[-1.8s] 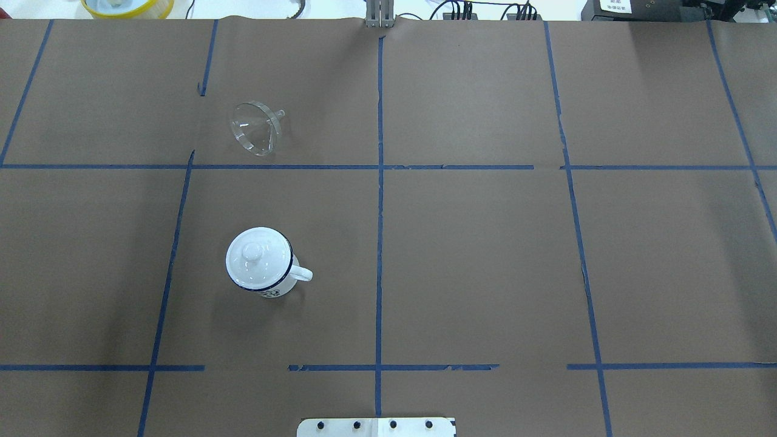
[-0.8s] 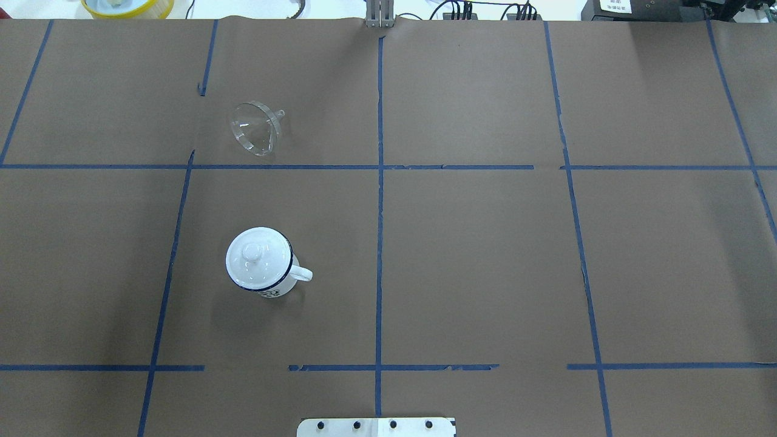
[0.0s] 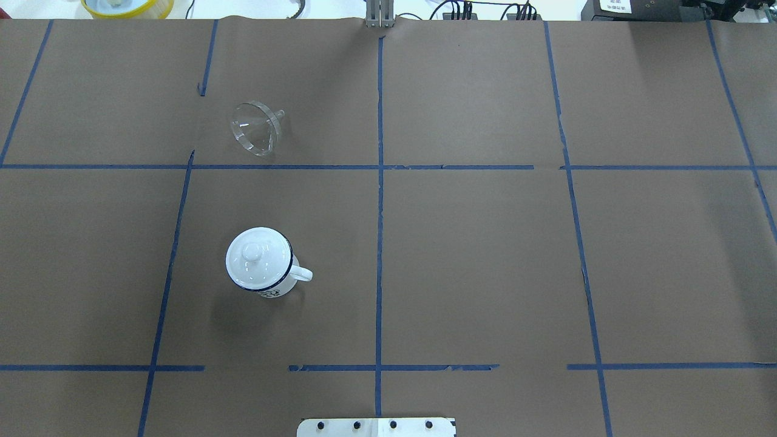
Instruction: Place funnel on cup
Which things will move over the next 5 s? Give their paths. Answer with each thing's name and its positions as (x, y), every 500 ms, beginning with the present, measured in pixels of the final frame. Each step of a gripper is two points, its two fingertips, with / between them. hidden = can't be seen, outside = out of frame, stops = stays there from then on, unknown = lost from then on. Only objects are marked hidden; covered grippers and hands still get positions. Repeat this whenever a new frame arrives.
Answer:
white cup lid with knob: (257, 257) (257, 257) (257, 257) (257, 257) (257, 257) (257, 257) (257, 259) (255, 251) (209, 240) (183, 249) (188, 269)
robot's left gripper: outside (73, 184)/(128, 168) (182, 224)/(234, 207) (218, 252)/(266, 235) (229, 263)/(270, 247) (234, 262)/(270, 248) (243, 260)/(263, 252) (245, 253)/(265, 245) (201, 224)/(223, 215) (140, 253)/(161, 244) (156, 268)/(175, 260)

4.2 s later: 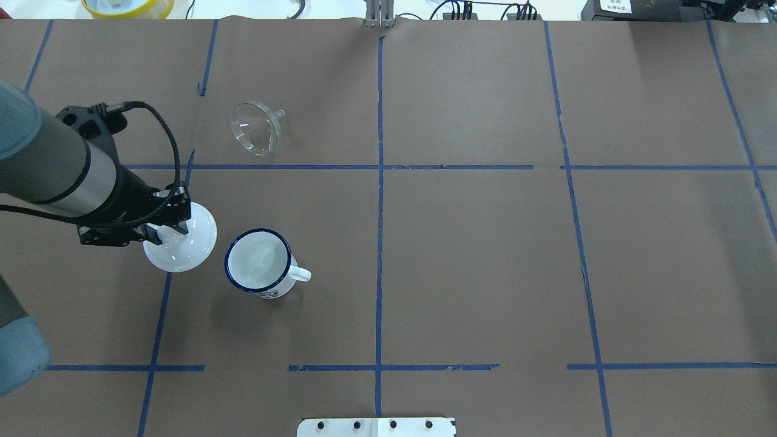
white cup lid with knob: (180, 237) (185, 258) (191, 278) (196, 299) stops
robot's left gripper: (166, 236)/(188, 227) (140, 259)/(161, 251) (167, 276)/(186, 269) (182, 301)/(201, 294) (182, 304)/(200, 297) (180, 304)/(199, 297) (181, 303)/(199, 296) (152, 289)/(199, 271) (117, 222)/(165, 198) (170, 161)/(204, 125) (216, 111)/(228, 66)

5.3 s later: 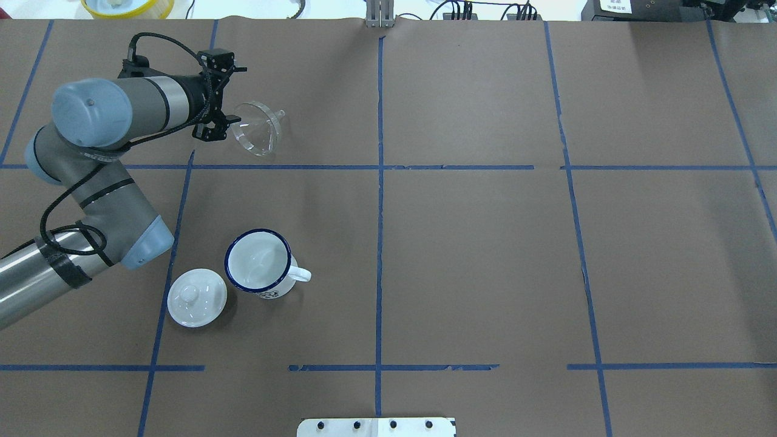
clear glass funnel: (256, 127) (256, 127) (256, 127) (256, 127) (257, 127) (258, 126) (260, 125) (259, 111) (251, 115) (228, 168) (237, 214)
robot's left gripper: (237, 116)/(243, 71) (241, 122)/(244, 78) (248, 117)/(251, 78) (254, 110)/(256, 79) (256, 102)/(257, 87) (255, 105)/(256, 90) (257, 103)/(257, 99) (259, 85)/(259, 83) (258, 80)/(259, 77) (249, 136)/(250, 134) (256, 197)/(258, 195)

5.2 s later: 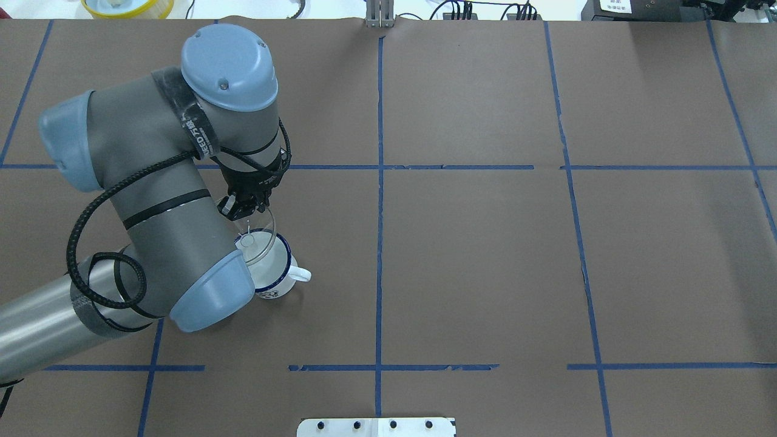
clear glass funnel: (240, 232) (244, 241) (249, 252) (251, 256) stops
robot's left gripper: (259, 206)/(261, 204) (269, 230)/(270, 229) (272, 240)/(274, 239) (278, 237)/(279, 236) (274, 238)/(276, 237) (276, 238)/(278, 237) (278, 237)/(280, 236) (278, 238)/(279, 237) (278, 238)/(280, 237) (278, 238)/(280, 237) (262, 246)/(295, 225)

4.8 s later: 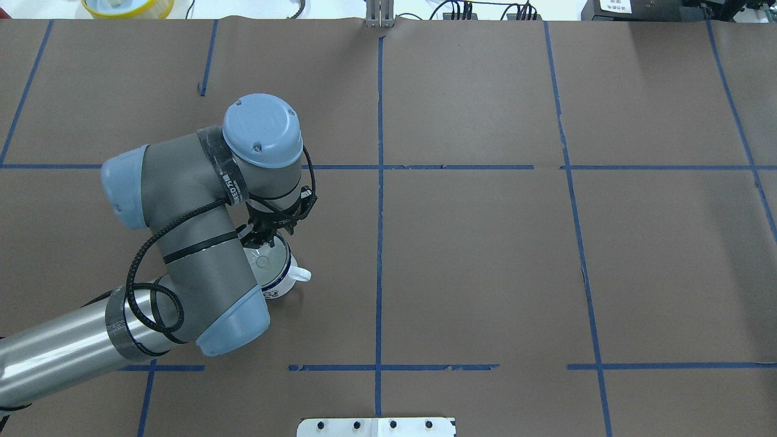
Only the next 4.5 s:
robot's left gripper: (270, 242)/(287, 232) (253, 238)/(296, 215) (179, 179)/(237, 165) (13, 97)/(81, 96) outside outside outside outside outside outside

